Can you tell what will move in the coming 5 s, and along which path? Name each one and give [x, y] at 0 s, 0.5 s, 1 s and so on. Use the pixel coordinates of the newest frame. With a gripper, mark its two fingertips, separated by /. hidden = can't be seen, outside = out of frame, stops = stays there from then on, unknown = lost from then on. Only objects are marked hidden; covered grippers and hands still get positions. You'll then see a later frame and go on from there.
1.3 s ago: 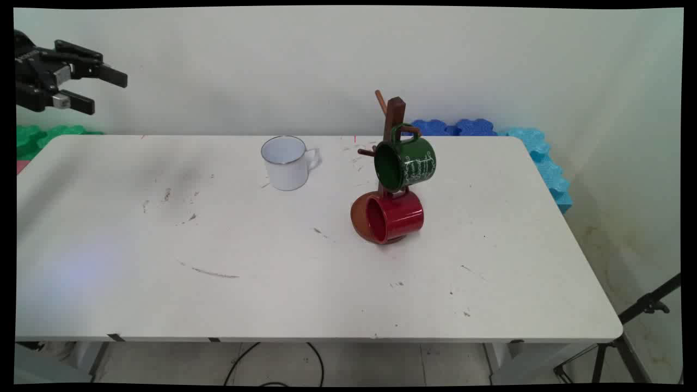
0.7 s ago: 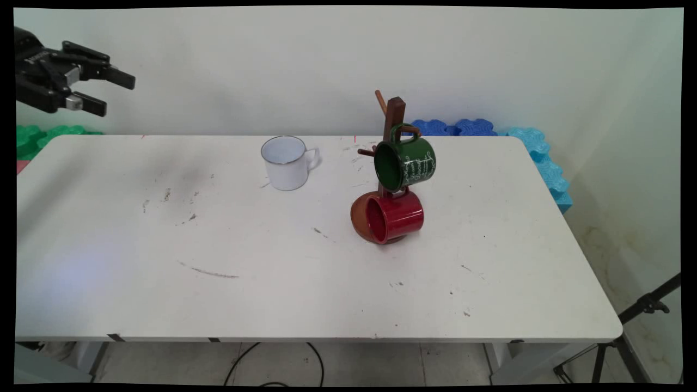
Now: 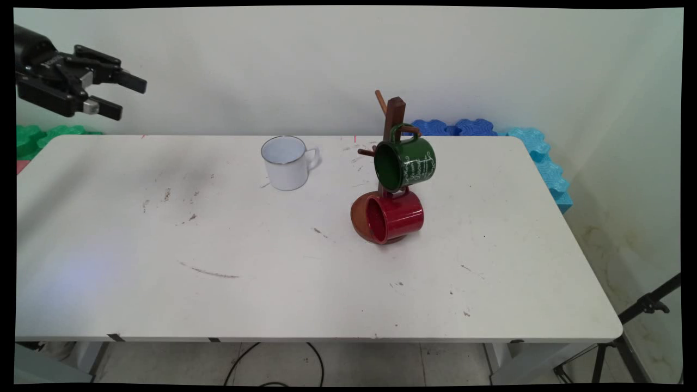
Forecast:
black robot gripper: [121, 113]/[146, 87] [152, 114]/[170, 89] [198, 119]/[208, 96] [264, 135]/[266, 112] [323, 163]/[315, 138] [362, 186]/[346, 161] [388, 190]/[366, 166] [408, 188]/[382, 164] [427, 186]/[398, 162] [435, 184]/[410, 164] [433, 178]/[422, 169]

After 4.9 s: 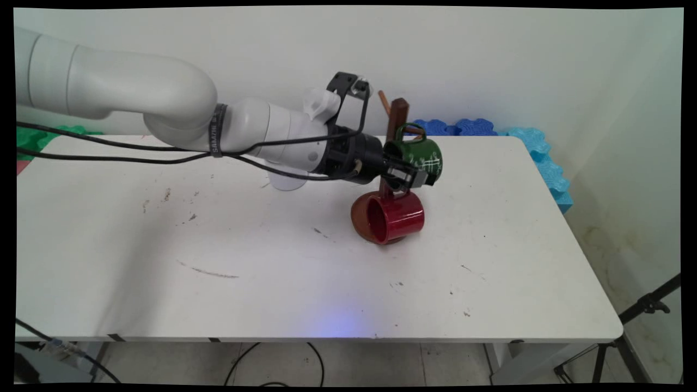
green patterned mug: [413, 160] [420, 159] [427, 160] [415, 173] [368, 184] [307, 183] [277, 179] [269, 180] [270, 187] [273, 194] [273, 198]
black robot gripper: [433, 179]/[421, 169] [434, 176]/[427, 170] [440, 176]/[434, 170] [428, 194]/[423, 187] [374, 207]/[373, 200] [305, 205]/[307, 198] [272, 202]/[275, 196] [263, 203]/[267, 196] [264, 209]/[267, 202] [266, 215]/[270, 208] [268, 218]/[271, 211]

